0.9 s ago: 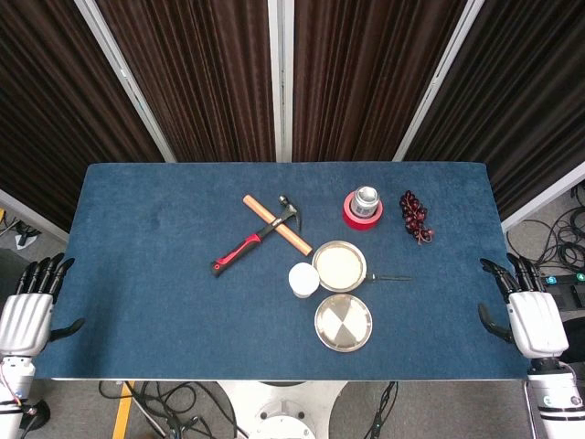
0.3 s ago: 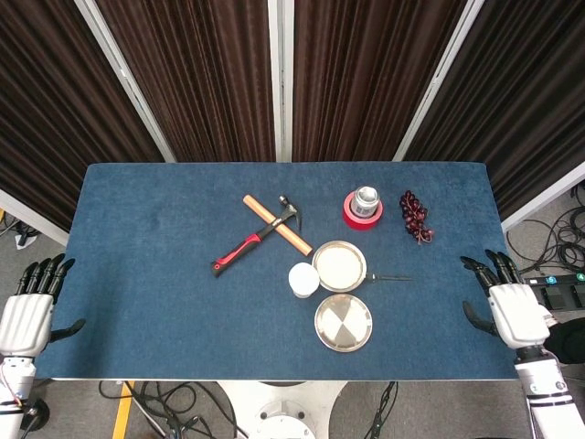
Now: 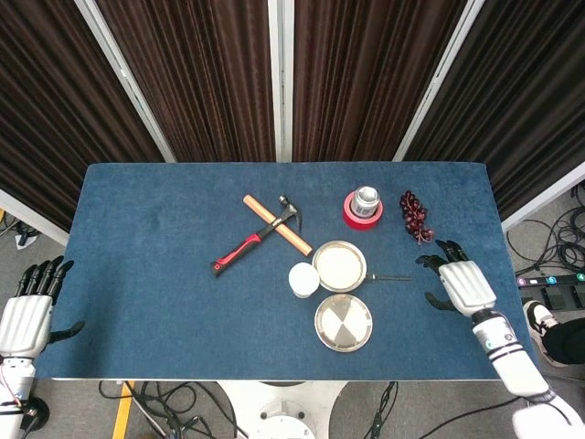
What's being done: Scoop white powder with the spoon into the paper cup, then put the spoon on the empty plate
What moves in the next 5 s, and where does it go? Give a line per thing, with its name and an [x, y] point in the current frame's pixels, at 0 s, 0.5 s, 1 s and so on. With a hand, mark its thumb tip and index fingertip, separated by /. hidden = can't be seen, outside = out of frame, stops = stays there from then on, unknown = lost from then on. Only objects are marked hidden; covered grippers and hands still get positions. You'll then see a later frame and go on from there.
metal spoon: [388, 277] [388, 277] [388, 277] [388, 277] [388, 276] [390, 275] [389, 268] [361, 262] [346, 259] [354, 259] [354, 260]
right robot hand: [426, 293]/[416, 262] [398, 286]/[389, 268] [395, 283]/[388, 270] [391, 282]/[385, 272] [391, 281]/[385, 273] [395, 279]/[390, 272] [397, 272]/[391, 265] [365, 262]/[359, 257] [350, 260]/[344, 253] [358, 260]/[352, 253] [363, 261]/[356, 254]

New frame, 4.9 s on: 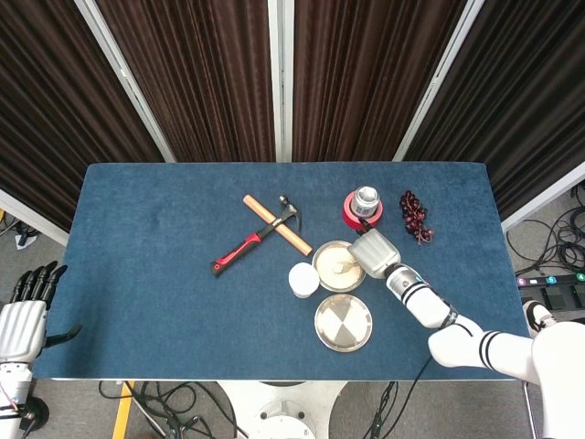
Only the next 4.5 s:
metal spoon: [356, 262] [349, 255] [321, 265] [314, 263] [310, 260] [312, 261] [326, 259] [342, 304] [344, 317] [344, 319]
right robot hand: [364, 262]/[356, 255] [362, 257]/[353, 249] [325, 266]/[316, 256] [319, 262]/[310, 254] [316, 257]/[308, 251] [319, 258]/[313, 252] [334, 257]/[326, 250] [347, 301]/[336, 288] [357, 310]/[345, 292] [365, 308]/[351, 286]

